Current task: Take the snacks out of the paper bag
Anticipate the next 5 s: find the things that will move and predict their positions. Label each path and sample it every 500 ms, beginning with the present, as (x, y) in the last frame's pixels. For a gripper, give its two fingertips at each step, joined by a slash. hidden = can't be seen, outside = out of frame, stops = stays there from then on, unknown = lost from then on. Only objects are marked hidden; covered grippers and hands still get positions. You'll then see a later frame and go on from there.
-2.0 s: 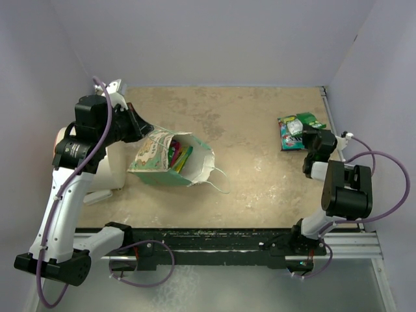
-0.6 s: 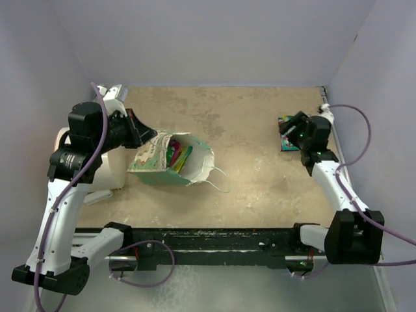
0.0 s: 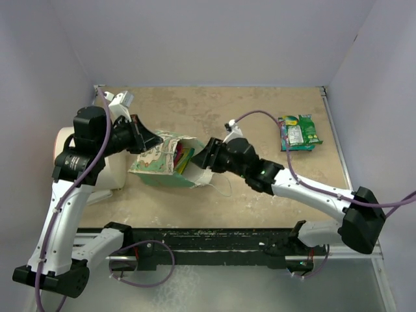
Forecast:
yellow-green candy packet: (182, 160) (182, 161) (180, 160) (175, 158) (174, 154) (181, 147) (199, 146) (263, 115) (305, 115) (307, 121) (305, 123)
robot's left gripper: (163, 139)/(163, 139) (163, 136)/(163, 136) (163, 138)/(163, 138) (162, 140)/(162, 140) (155, 140)/(155, 140) (151, 139)/(151, 139) (150, 139)/(150, 139) (148, 138)/(148, 138) (146, 136)/(146, 136) (146, 132)/(146, 132) (145, 132)/(145, 132)
robot's right gripper: (193, 158)/(203, 160) (189, 162)/(197, 166) (181, 161)/(189, 167) (172, 158)/(175, 160) (176, 154)/(176, 154) (180, 147)/(180, 147) (200, 146)/(200, 146) (265, 113)/(265, 113) (305, 110)/(305, 110) (311, 119)/(311, 119) (306, 128)/(306, 128)

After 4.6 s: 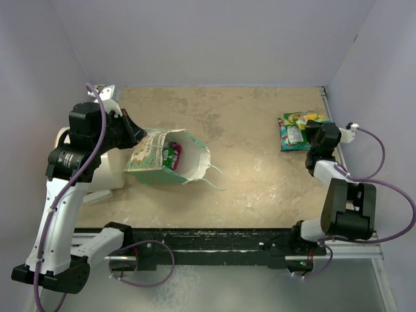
green patterned paper bag: (168, 157) (168, 157) (168, 157) (170, 161) (175, 171) (168, 176) (164, 176) (166, 175) (169, 172) (169, 170) (166, 169)
yellow-green candy packet: (164, 157) (164, 157) (164, 157) (165, 161) (170, 169) (165, 173) (163, 173) (165, 171) (167, 169) hidden hidden
purple snack packet: (171, 156) (171, 156) (171, 156) (172, 160) (173, 170) (171, 174) (170, 174) hidden hidden hidden (166, 172)
robot's left gripper: (146, 132)/(146, 132) (145, 132)/(145, 132) (145, 132)/(145, 132) (152, 139)/(152, 139) (161, 167)/(161, 167) (165, 151)/(165, 151) (163, 142)/(163, 142) (173, 144)/(173, 144) stops
robot's right gripper: (310, 121)/(310, 121) (304, 130)/(305, 131) (300, 132)/(302, 138) (299, 136)/(307, 150) (232, 137)/(246, 136) (201, 190)/(205, 172) (180, 209)/(181, 190) (167, 182)/(177, 175) (170, 168)/(184, 164) (168, 167)/(177, 164) (167, 166)/(168, 166)

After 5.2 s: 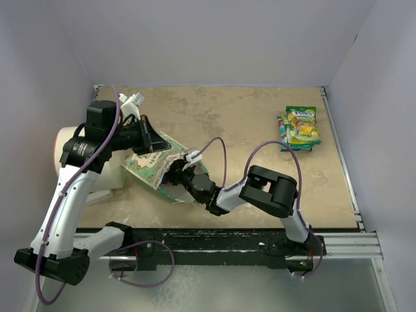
yellow-green candy packet: hidden hidden hidden (173, 167) (212, 169) (251, 171) (279, 175) (271, 167) (262, 158) stops
purple snack packet: (166, 172) hidden hidden hidden hidden hidden (169, 163) (169, 164) (169, 166) stops
blue M&M's packet: (168, 179) hidden hidden (173, 177) (175, 177) (178, 177) (179, 177) (178, 179) (178, 181) stops
robot's left gripper: (171, 146)/(171, 146) (171, 145)/(171, 145) (164, 147)/(164, 147) (160, 141)/(160, 141) (159, 135)/(159, 135) (159, 134)/(159, 134) (160, 134)/(160, 134) (163, 138)/(163, 138) (163, 148)/(163, 148) (163, 150)/(163, 150) (169, 144)/(169, 144)
robot's right gripper: (163, 165)/(167, 163) (148, 158)/(154, 156) (154, 157)/(154, 157) (172, 161)/(172, 161) (204, 167)/(204, 167) (253, 137)/(253, 137) (287, 157)/(287, 157) (261, 137)/(270, 141) (230, 146)/(242, 144) (173, 199)/(176, 186) (172, 178)/(178, 173)

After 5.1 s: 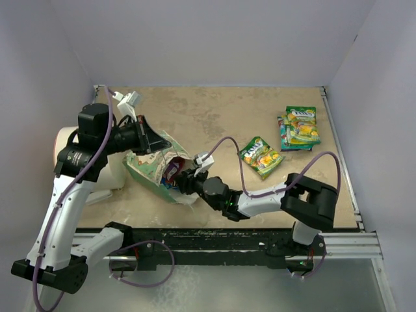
green patterned paper bag: (162, 168) (163, 166) (163, 164) (162, 162) (161, 163) (162, 164) (162, 162) (160, 161) (151, 163) (160, 158) (166, 162)
purple snack packet: (170, 169) (171, 168) hidden hidden (170, 164) (170, 166) hidden hidden hidden (172, 160) (180, 164)
blue M&M's packet: (174, 183) (175, 182) hidden hidden (177, 177) (177, 177) hidden hidden hidden (178, 170) (179, 176)
robot's left gripper: (171, 143)/(171, 143) (173, 145)/(173, 145) (173, 149)/(173, 149) (172, 151)/(172, 151) (166, 149)/(166, 149) (164, 146)/(164, 146) (168, 149)/(168, 149) (170, 153)/(170, 153) (173, 155)/(173, 155) (168, 156)/(168, 156) (164, 153)/(164, 153)
robot's right gripper: (174, 176)/(181, 172) (170, 173)/(181, 173) (163, 165)/(175, 168) (160, 161)/(164, 162) (169, 153)/(169, 153) (178, 164)/(180, 164) (161, 163)/(173, 167) (157, 162)/(173, 167) (147, 160)/(154, 161) (165, 153)/(165, 153) (179, 163)/(179, 163)

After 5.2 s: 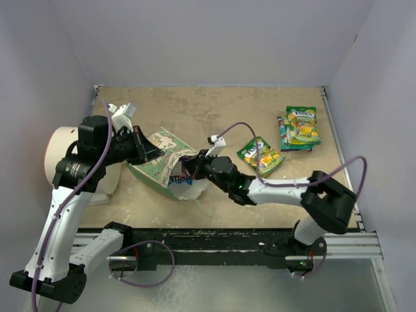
purple snack packet: (183, 166) (206, 165) (246, 144) (257, 147) (256, 151) stops
blue M&M's packet: (179, 179) (176, 176) (174, 176) (172, 177) (172, 177) (172, 177) (172, 177) (171, 177) (171, 176) (171, 177) hidden
robot's left gripper: (164, 152)/(164, 152) (163, 149)/(163, 149) (164, 147)/(164, 147) (165, 146)/(165, 146) (167, 146)/(167, 146) (167, 146)/(167, 146) (167, 146)/(167, 146) (166, 146)/(166, 146) (168, 148)/(168, 148) (172, 150)/(172, 150) (171, 153)/(171, 153)
robot's right gripper: (185, 162)/(185, 162) (212, 170)/(212, 170) (258, 136)/(258, 136) (265, 144)/(265, 144) (266, 153)/(266, 153) (266, 159)/(268, 161) (265, 150)/(278, 160) (204, 185)/(211, 170) (169, 189)/(172, 176) (168, 186)/(175, 171) (172, 182)/(175, 175)

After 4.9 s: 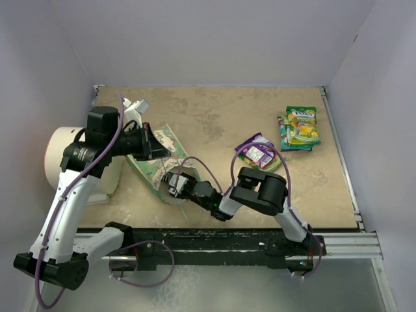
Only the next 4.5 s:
blue M&M's packet: hidden (172, 177) (191, 188) (222, 181) (237, 170) (234, 169) stops
robot's left gripper: (171, 153)/(171, 153) (168, 152)/(168, 152) (164, 145)/(164, 145) (160, 141)/(160, 141) (160, 140)/(160, 140) (160, 150)/(160, 150) (159, 155)/(159, 155) (163, 154)/(163, 154) (176, 148)/(176, 148) (178, 147)/(178, 147)
robot's right gripper: (171, 184)/(176, 175) (176, 180)/(177, 178) (201, 193)/(202, 191) (229, 184)/(229, 184) (244, 168)/(245, 168) (234, 170)/(238, 169) (228, 164)/(241, 161) (223, 169)/(236, 164) (195, 189)/(208, 188) (182, 184)/(192, 183)

